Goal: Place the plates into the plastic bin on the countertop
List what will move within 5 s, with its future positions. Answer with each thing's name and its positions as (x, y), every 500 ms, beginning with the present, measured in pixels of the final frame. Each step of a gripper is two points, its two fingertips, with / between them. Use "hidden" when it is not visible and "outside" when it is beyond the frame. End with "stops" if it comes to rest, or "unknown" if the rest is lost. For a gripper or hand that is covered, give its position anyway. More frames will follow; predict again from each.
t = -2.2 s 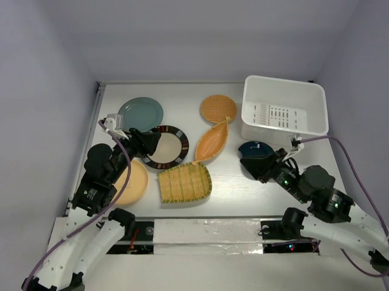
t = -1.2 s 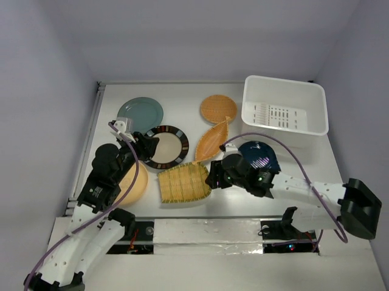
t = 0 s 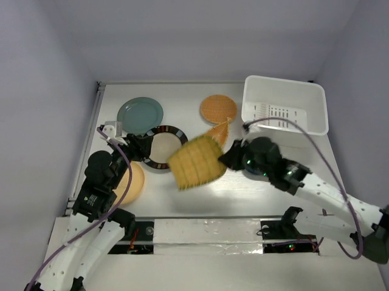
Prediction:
rectangular bamboo tray: (196, 162) (274, 98) (278, 109) (268, 115) stops
yellow round plate: (123, 183) (123, 183) (123, 183) (123, 183) (123, 183) (123, 183) (124, 186) (211, 122) (275, 94) (279, 109) (278, 115)
robot's left gripper: (142, 135)/(152, 135) (141, 136)/(150, 136) (142, 137)/(152, 138) (143, 137)/(152, 139) (139, 137)/(141, 137) (130, 137)/(134, 136) (129, 137)/(134, 137) (125, 137)/(131, 137) (131, 137)/(137, 137) (132, 138)/(138, 138) (134, 138)/(137, 137)
robot's right gripper: (220, 157)/(220, 157) (299, 104)/(300, 104) (289, 111)/(289, 112) (291, 103)/(303, 111) (201, 146)/(201, 146) (143, 177)/(151, 176) (143, 178)/(143, 178) (193, 113)/(193, 113) (305, 110)/(305, 110) (292, 114)/(299, 120) (250, 130)/(250, 130)

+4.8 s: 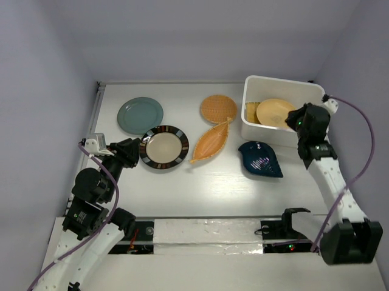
leaf-shaped orange wicker dish: (211, 141) (211, 141) (211, 141) (209, 147) (269, 106) (293, 94) (281, 110) (278, 110) stops
dark blue leaf-shaped plate: (260, 159) (260, 159) (260, 159) (260, 159) (260, 159) (260, 159) (260, 159) (260, 159) (260, 159) (258, 160) (237, 167)
robot's left gripper: (132, 138)/(138, 138) (135, 137)/(137, 137) (136, 138)/(138, 138) (136, 138)/(139, 138) (136, 138)/(139, 138) (136, 139)/(140, 139) (155, 142)/(158, 142) (195, 158)/(196, 158) (229, 159)/(236, 160) (241, 159)/(250, 160) (238, 161)/(240, 161)
robot's right gripper: (288, 112)/(288, 112) (223, 153)/(228, 156) (212, 151)/(219, 158) (216, 157)/(216, 157) (264, 113)/(264, 113) (294, 109)/(294, 109) (288, 108)/(288, 114) (293, 106)/(293, 106) (272, 123)/(273, 123) (262, 134)/(263, 135) (260, 137)/(263, 137)

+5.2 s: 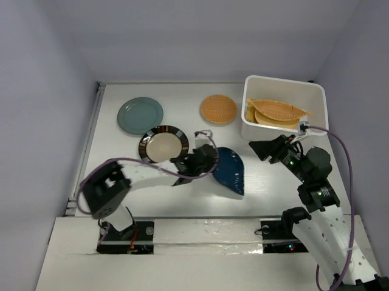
dark blue leaf-shaped plate: (228, 169) (213, 164) (207, 160) (235, 133) (275, 99) (271, 103) (271, 107) stops
robot's left gripper: (214, 161)/(216, 161) (189, 148)/(191, 148) (189, 154)/(190, 155) (167, 142)/(178, 143) (154, 146)/(165, 148) (155, 148)/(166, 150) (159, 154)/(169, 153) (160, 163)/(163, 162) (142, 170)/(152, 160) (148, 167)/(155, 158) (151, 162)/(155, 157)
robot's right gripper: (249, 142)/(257, 142) (222, 161)/(233, 159) (215, 158)/(216, 158) (243, 120)/(244, 121) (291, 99)/(292, 99) (283, 102)/(284, 102) (279, 105)/(290, 110) (296, 96)/(303, 100) (250, 134)/(251, 134) (241, 146)/(243, 145) (240, 146)/(242, 146)

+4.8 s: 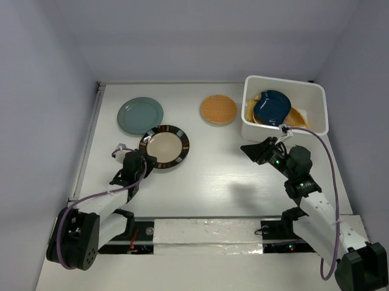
cream plate with dark striped rim: (164, 147) (166, 146) (167, 146) (168, 145) (172, 146) (180, 152) (187, 158) (195, 161) (202, 154) (244, 117) (274, 110)
robot's left gripper: (150, 164)/(154, 158) (153, 163)/(156, 159) (159, 166)/(162, 160) (163, 163)/(164, 158) (163, 158)/(164, 157) (168, 167)/(168, 166) (175, 171)/(175, 171) (179, 172)/(180, 172) (179, 163)/(183, 161) (174, 155)/(179, 154) (174, 157)/(179, 156)
robot's right gripper: (240, 146)/(242, 146) (241, 145)/(243, 145) (241, 144)/(243, 144) (240, 145)/(242, 145) (240, 146)/(243, 145) (222, 158)/(233, 156) (212, 155)/(224, 156) (208, 154)/(216, 156) (217, 146)/(217, 146) (289, 100)/(289, 100) (296, 109)/(296, 109)

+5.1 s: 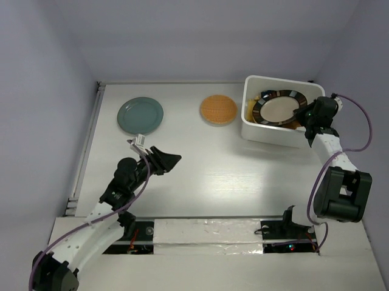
round orange wicker plate: (218, 109) (218, 109) (218, 109) (218, 109) (219, 109) (221, 108) (211, 120) (199, 131) (198, 134) (197, 134) (200, 137)
robot's left gripper: (175, 157)/(180, 156) (179, 149)/(185, 147) (188, 131)/(198, 128) (198, 130)/(207, 125) (206, 123)/(211, 118) (210, 118)/(211, 117) (197, 127)/(199, 126) (180, 137)/(181, 136) (178, 139)/(179, 138) (176, 138)/(177, 137) (179, 138)/(180, 137)
robot's right gripper: (296, 110)/(296, 110) (291, 103)/(300, 115) (306, 97)/(317, 111) (299, 114)/(300, 115) (276, 124)/(277, 125) (274, 124)/(275, 124) (250, 133)/(258, 132) (220, 150)/(230, 152) (211, 151)/(219, 154) (218, 152)/(225, 154) (220, 144)/(230, 144)

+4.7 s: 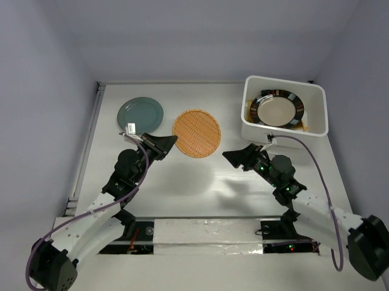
round orange wicker plate: (196, 133) (202, 139) (239, 112) (263, 103) (271, 108) (266, 110) stops
teal round plate: (140, 116) (140, 116) (140, 116) (140, 116) (140, 116) (140, 116) (140, 116) (141, 118) (142, 124) (154, 137) (162, 139)
robot's left gripper: (174, 136)/(175, 135) (181, 139)/(182, 138) (178, 139)/(182, 137) (154, 136)/(160, 131) (131, 140)/(136, 133) (133, 145)/(136, 137) (136, 134)/(137, 128) (133, 127)/(134, 126) (133, 135)/(133, 134) (141, 146)/(141, 145) (145, 146)/(145, 145)
robot's right gripper: (223, 152)/(231, 153) (217, 146)/(225, 147) (237, 124)/(237, 124) (297, 98)/(297, 98) (290, 101)/(298, 111) (287, 107)/(296, 115) (283, 111)/(291, 116) (281, 113)/(289, 117) (237, 133)/(238, 133) (194, 152)/(204, 155) (187, 150)/(195, 157)

